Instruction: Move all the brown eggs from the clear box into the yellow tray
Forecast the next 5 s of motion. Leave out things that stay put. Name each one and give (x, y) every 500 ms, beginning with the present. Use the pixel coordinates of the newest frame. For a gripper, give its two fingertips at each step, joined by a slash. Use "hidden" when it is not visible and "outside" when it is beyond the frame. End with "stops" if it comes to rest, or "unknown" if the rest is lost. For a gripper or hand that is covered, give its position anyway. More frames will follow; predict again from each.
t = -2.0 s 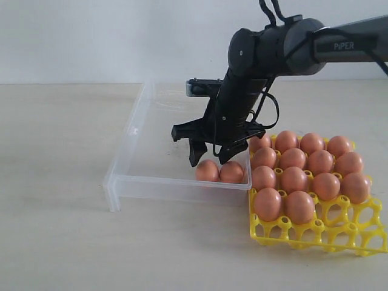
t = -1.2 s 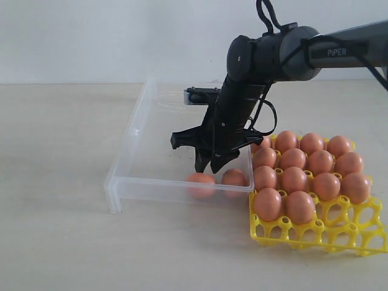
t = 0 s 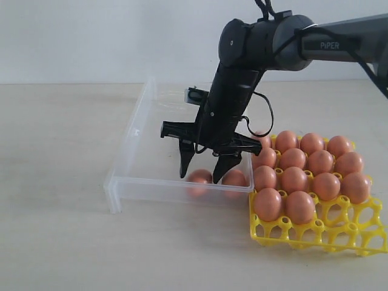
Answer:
brown egg: (198, 182) (204, 182) (195, 151) (207, 147) (214, 161) (216, 159) (217, 165) (219, 170) (214, 149) (229, 111) (272, 129)
robot's right gripper: (182, 174)/(212, 179) (184, 177)/(209, 179) (180, 156)/(198, 149) (192, 141)/(210, 137) (188, 152)/(212, 141) (209, 160)/(228, 142) (211, 169)/(221, 146) (220, 181)/(225, 157) (207, 163)/(216, 145) (206, 119)/(225, 112) (240, 125)/(262, 123)

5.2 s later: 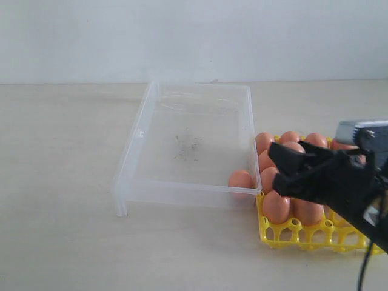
brown egg: (292, 155) (333, 188) hidden hidden hidden hidden hidden (301, 183) hidden (301, 183) (301, 183)
brown egg: (241, 182) (241, 182) (241, 182) (240, 183) (232, 182) (219, 181) (215, 181) stops
clear plastic box: (190, 147) (190, 147) (190, 147) (189, 147) (182, 147) (170, 145) (167, 145) stops
yellow egg tray: (321, 198) (321, 198) (322, 198) (321, 197) (309, 188) (292, 174) (288, 174) stops
robot's right gripper: (274, 150)/(298, 148) (314, 179)/(339, 183) (340, 197)/(368, 202) (315, 185)/(342, 189) (316, 193)/(343, 198) (292, 174)/(317, 178) (284, 183)/(315, 186) (282, 172)/(313, 175) (303, 175)/(305, 175) (223, 172)/(228, 169) (139, 116)/(144, 93)

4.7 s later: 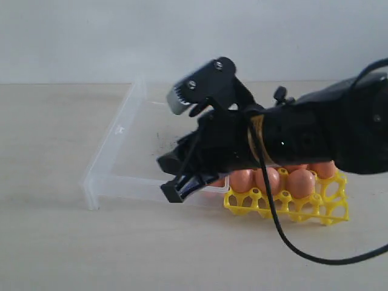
brown egg: (301, 183) (301, 183) (301, 183) (301, 183) (305, 183) (309, 182) (314, 182) hidden hidden (315, 182) (315, 182)
brown egg: (212, 181) (212, 181) (212, 181) (210, 182) (201, 171) (191, 157) (180, 142) (221, 130) (295, 139) (354, 175) (358, 174)
clear plastic box: (165, 145) (165, 145) (165, 145) (165, 145) (167, 147) (170, 148) (173, 149) stops
yellow egg tray: (285, 173) (285, 173) (285, 173) (285, 173) (288, 173) (293, 172) (297, 172) stops
robot's right gripper: (162, 162)/(180, 146) (190, 90)/(190, 89) (180, 168)/(200, 156) (186, 164)/(215, 166) (190, 184)/(219, 185) (200, 193)/(223, 188) (171, 149)/(190, 144) (177, 103)/(197, 101) (294, 142)/(320, 144) (358, 174)/(387, 182) (341, 170)/(370, 180)

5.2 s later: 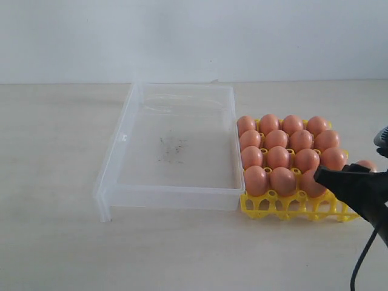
brown egg: (364, 174) (357, 178) hidden hidden hidden (339, 184) stops
robot's right gripper: (347, 170)/(376, 181) (332, 173)/(360, 184) (327, 175)/(355, 184) (324, 176)/(355, 186) (330, 165)/(362, 175) (356, 83)/(367, 85) outside outside outside outside outside

